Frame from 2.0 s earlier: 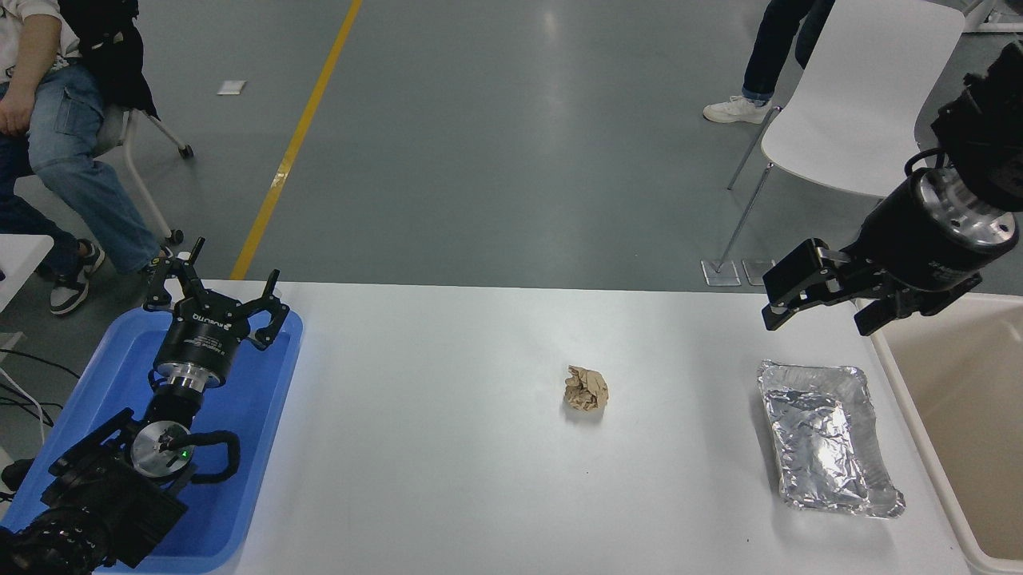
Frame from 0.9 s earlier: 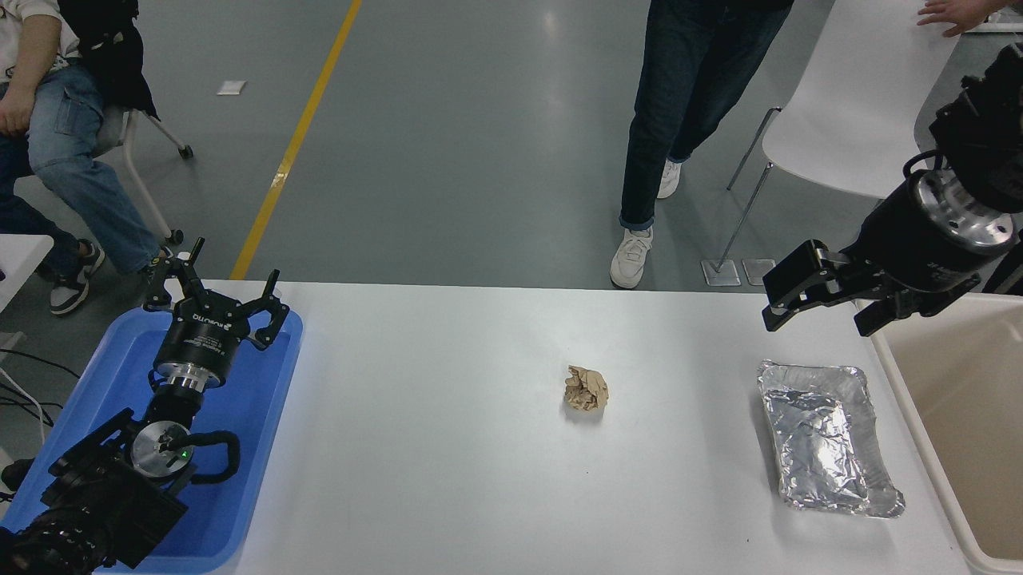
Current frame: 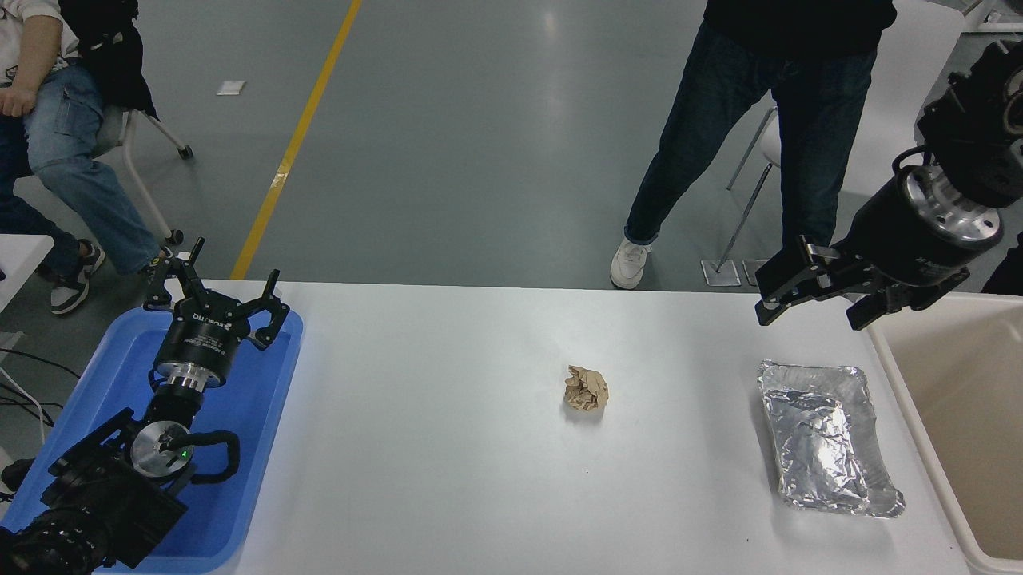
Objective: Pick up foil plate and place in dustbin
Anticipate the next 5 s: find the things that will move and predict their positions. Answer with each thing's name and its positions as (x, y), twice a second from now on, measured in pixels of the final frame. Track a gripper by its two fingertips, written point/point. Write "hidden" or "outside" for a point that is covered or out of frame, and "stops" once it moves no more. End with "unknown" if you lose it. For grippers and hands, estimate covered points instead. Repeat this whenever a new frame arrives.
robot's right gripper: (769, 318)/(853, 322) (768, 301)/(852, 308) (795, 321)/(877, 327) (850, 355)/(930, 361) (867, 398)/(944, 404) (852, 422)/(924, 436) (849, 437)/(919, 454) (840, 444)/(878, 452) (852, 444)/(861, 446) (861, 445)/(861, 445) (870, 427)/(870, 427)

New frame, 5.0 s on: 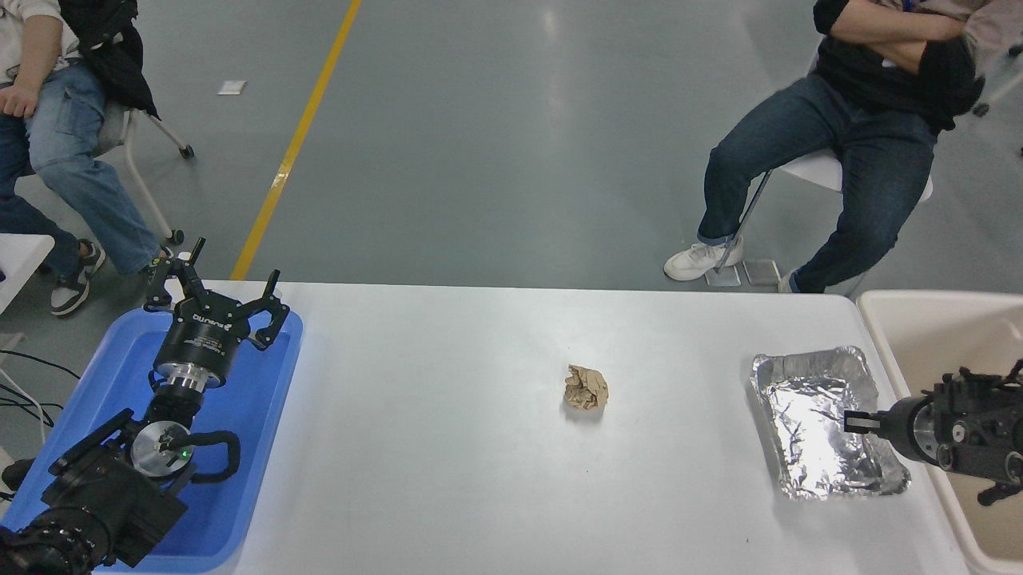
silver foil plate: (825, 423) (858, 335) (903, 222) (906, 201) (924, 224) (994, 280) (1021, 329) (1021, 368) hidden hidden hidden
robot's right gripper: (869, 428)/(869, 428) (907, 336)/(907, 336) (955, 233)/(955, 233) (963, 204)/(963, 204) (982, 230)/(982, 230) outside outside outside outside (915, 249)/(992, 267) (792, 253)/(867, 258)

